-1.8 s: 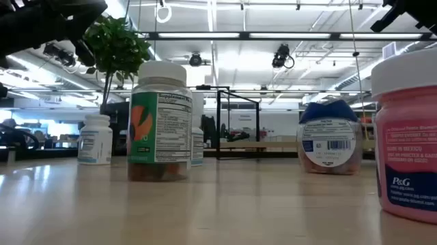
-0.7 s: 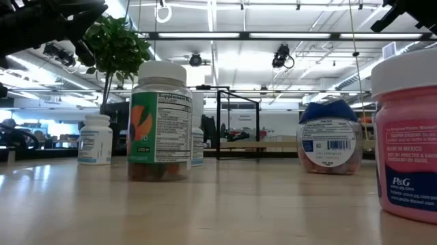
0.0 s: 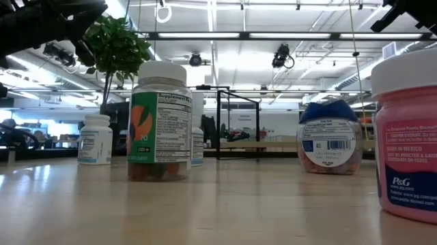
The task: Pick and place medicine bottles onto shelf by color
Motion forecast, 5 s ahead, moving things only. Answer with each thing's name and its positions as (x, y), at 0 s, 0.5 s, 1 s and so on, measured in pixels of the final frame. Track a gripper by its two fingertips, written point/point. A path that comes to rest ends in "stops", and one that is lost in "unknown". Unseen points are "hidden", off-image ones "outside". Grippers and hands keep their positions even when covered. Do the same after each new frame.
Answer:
robot's left gripper: (109, 7)/(107, 3) (109, 6)/(107, 2) outside outside outside (137, 68)/(149, 64) (139, 103)/(155, 100) (141, 108)/(157, 108) (142, 108)/(154, 109) (143, 102)/(151, 100) (191, 42)/(197, 33)
robot's right gripper: outside outside outside outside outside outside outside (243, 4)/(243, 4) (243, 4)/(244, 4) outside outside

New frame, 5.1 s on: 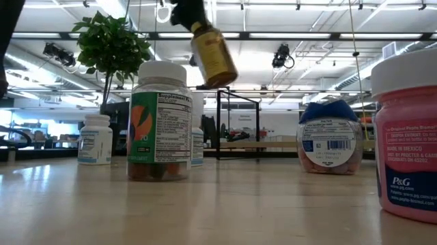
amber bottle with yellow cap: (212, 56) (227, 90) (244, 101) (246, 109) (245, 114) stops
robot's left gripper: (200, 37)/(205, 26) (227, 69)/(233, 63) (238, 78)/(244, 75) (241, 87)/(242, 86) (241, 90)/(243, 90) (240, 88)/(244, 90) (242, 74)/(246, 74) (225, 30)/(231, 18) (179, 24)/(185, 10) (152, 20)/(157, 5) (151, 20)/(155, 6)
robot's right gripper: outside outside outside outside outside outside outside (298, 11)/(299, 13) (258, 36)/(267, 50) (243, 74)/(258, 78) (235, 88)/(249, 91)

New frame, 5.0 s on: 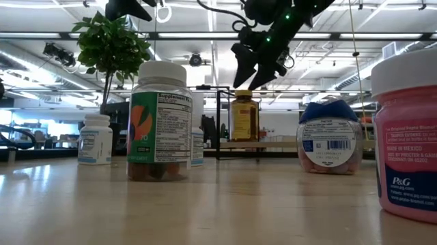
amber bottle with yellow cap: (244, 116) (247, 117) (245, 117) (241, 117) (240, 116) (240, 116) (242, 117) (250, 118) (258, 119) (264, 120) (266, 120)
robot's right gripper: (235, 88)/(249, 91) (236, 84)/(249, 86) (242, 91)/(255, 94) (238, 88)/(251, 93) (233, 83)/(249, 90) (230, 94)/(247, 99) (233, 95)/(247, 99) (237, 96)/(247, 98) (254, 103)/(265, 104) (257, 104)/(269, 106) (260, 101)/(274, 103)

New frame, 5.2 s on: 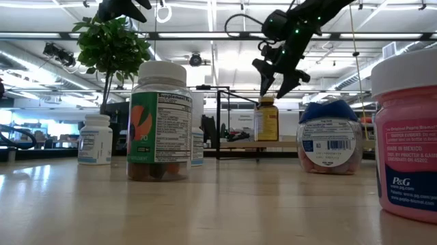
clear bottle with blue lid: (330, 138) (330, 138) (330, 138) (330, 138) (330, 138) (324, 138) (310, 138) (283, 125) (253, 109) (253, 110) (250, 118)
robot's right gripper: (261, 95)/(277, 98) (247, 61)/(260, 74) (296, 30)/(296, 57) (323, 92)/(320, 104) (329, 108)/(328, 115) (338, 123)/(337, 127) (313, 121)/(316, 125) (297, 120)/(303, 124) (249, 95)/(261, 99) (251, 100)/(262, 103) (247, 109)/(257, 111)

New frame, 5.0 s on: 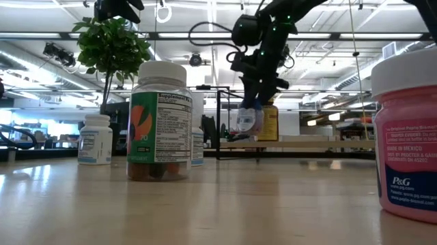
robot's left gripper: (139, 23)/(143, 10) (139, 23)/(143, 10) (139, 23)/(143, 10) (139, 23)/(143, 10) (139, 23)/(142, 11) (127, 14)/(129, 1) (113, 8)/outside stops
robot's right gripper: (247, 109)/(257, 111) (244, 112)/(253, 115) (243, 111)/(255, 114) (241, 82)/(255, 89) (196, 35)/(209, 48) (173, 77)/(193, 86) (171, 106)/(193, 112) (176, 110)/(197, 115) (177, 111)/(198, 116) (179, 122)/(200, 127) (180, 122)/(198, 126)

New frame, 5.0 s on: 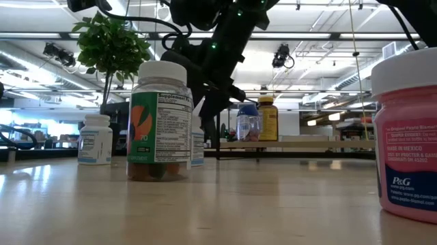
small white pill bottle: (189, 142) (214, 140) (226, 116) (267, 108) (288, 115) (292, 120) (293, 124) stops
robot's left gripper: (111, 10)/outside (111, 10)/outside (110, 11)/outside (109, 13)/outside (110, 14)/(112, 1) (112, 18)/(116, 7) (112, 18)/(117, 7) (112, 18)/(117, 7) (112, 18)/(117, 7) (112, 19)/(117, 8) (99, 26)/(102, 13)
robot's right gripper: (180, 122)/(198, 126) (206, 125)/(218, 125) (219, 100)/(229, 103) (261, 92)/(271, 95) (286, 107)/(296, 108) (285, 110)/(294, 111) (288, 118)/(296, 119) (290, 119)/(298, 120) (289, 113)/(299, 115) (282, 85)/(293, 93) (260, 49)/(267, 62)

